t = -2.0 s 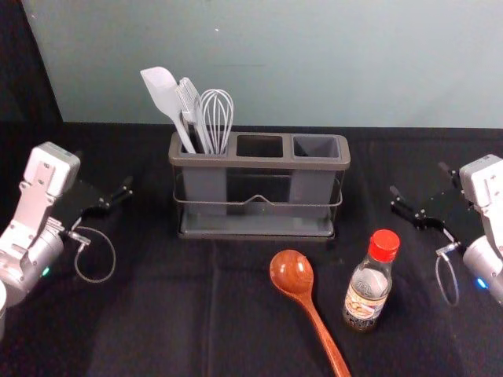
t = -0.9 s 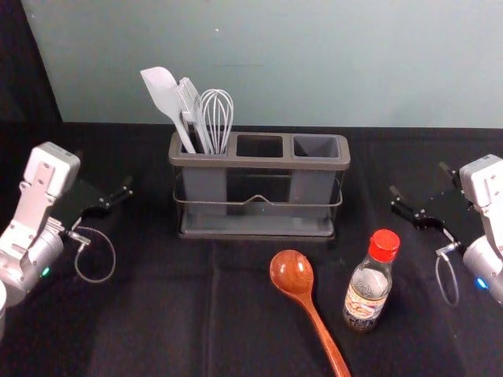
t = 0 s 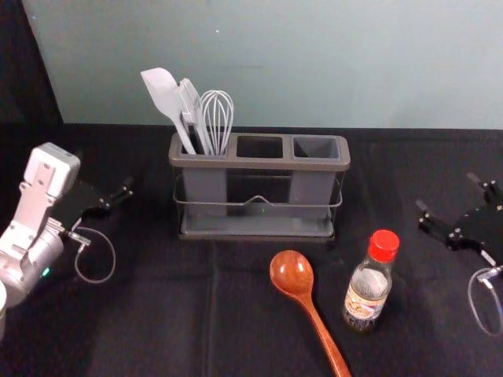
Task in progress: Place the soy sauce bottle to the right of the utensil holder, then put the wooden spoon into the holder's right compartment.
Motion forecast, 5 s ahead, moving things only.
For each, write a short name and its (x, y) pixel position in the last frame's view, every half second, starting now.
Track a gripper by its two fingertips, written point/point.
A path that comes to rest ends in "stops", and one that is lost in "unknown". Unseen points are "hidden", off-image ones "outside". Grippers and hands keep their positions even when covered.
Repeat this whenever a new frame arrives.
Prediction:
soy sauce bottle with red cap: (370, 284) (370, 284) (370, 284) (370, 284) (370, 284) (370, 284) (370, 284) (370, 284) (371, 283) (380, 267) (393, 244)
robot's right gripper: (418, 206)/(467, 180) (441, 211)/(488, 185) (411, 219)/(450, 188) (364, 252)/(398, 213) (350, 265)/(384, 226) (351, 259)/(386, 221) (352, 257)/(389, 219) (350, 259)/(386, 221) (355, 252)/(378, 228) (367, 235)/(381, 221) (389, 206)/(404, 192)

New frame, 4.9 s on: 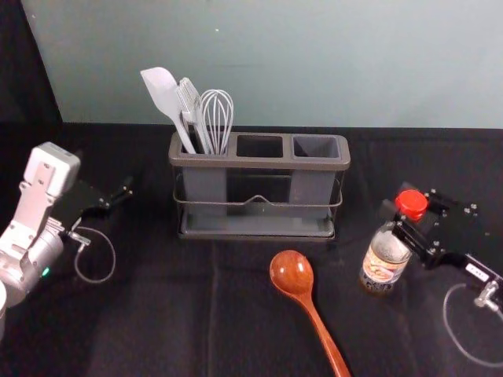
soy sauce bottle with red cap: (391, 245) (398, 242) (399, 235) (397, 211) (384, 190) (374, 184) (370, 182) (368, 182) (365, 182) stops
robot's right gripper: (384, 208)/(399, 194) (392, 205)/(407, 191) (392, 199)/(408, 186) (391, 173)/(406, 161) (377, 155)/(392, 144) (368, 144)/(382, 134) (364, 146)/(378, 137) (359, 147)/(373, 138) (358, 142)/(385, 126) (372, 142)/(414, 117) (342, 197)/(381, 163)

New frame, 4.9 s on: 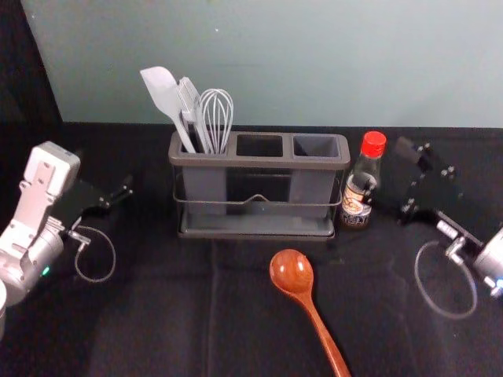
robot's right gripper: (355, 180)/(396, 147) (299, 263)/(335, 227) (292, 285)/(326, 248) (295, 279)/(330, 242) (289, 289)/(328, 255) (278, 296)/(317, 265) (275, 290)/(317, 263) (272, 288)/(314, 262) (269, 283)/(310, 257) (265, 283)/(306, 256) (265, 284)/(305, 257)

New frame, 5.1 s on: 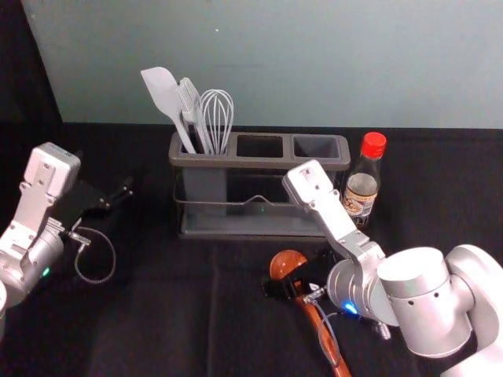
wooden spoon: (307, 302) (307, 302) (307, 302) (315, 300) (336, 310) (343, 291) (363, 236) (372, 212) (374, 209) (383, 159) (366, 119)
robot's right gripper: (265, 284)/(306, 258) (266, 286)/(307, 259) (268, 283)/(303, 261) (272, 275)/(306, 251) (288, 300)/(315, 266) (290, 290)/(313, 250) (317, 209)/(355, 174) (333, 177)/(380, 146) (333, 177)/(380, 146) (351, 125)/(407, 93) (317, 85)/(367, 49)

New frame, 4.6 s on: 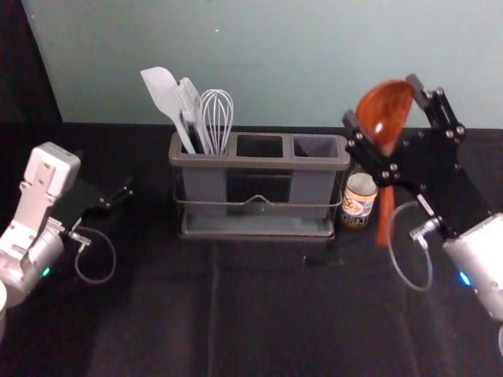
wooden spoon: (385, 147) (362, 112) (338, 76) (317, 58) (304, 83) (304, 117) (306, 137) (311, 145) (315, 150) (317, 152) (330, 159)
robot's right gripper: (347, 115)/(402, 82) (315, 74)/(366, 38) (300, 32)/outside (281, 27)/outside (269, 55)/(310, 24) (272, 89)/(311, 61) (277, 111)/(316, 84) (290, 118)/(331, 91) (294, 125)/(336, 96) (295, 127)/(339, 97) (296, 116)/(347, 83)

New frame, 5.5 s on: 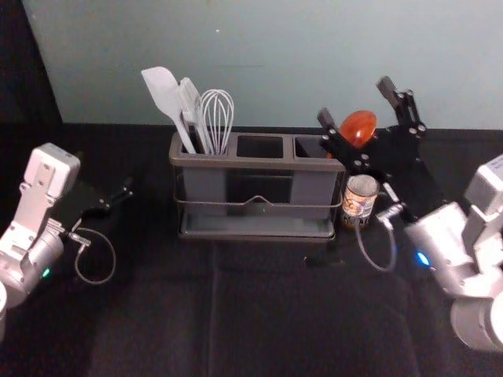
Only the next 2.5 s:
robot's right gripper: (324, 115)/(382, 85) (399, 171)/(459, 153) (423, 194)/(478, 180) (408, 173)/(457, 152) (397, 160)/(445, 136) (397, 160)/(445, 136)

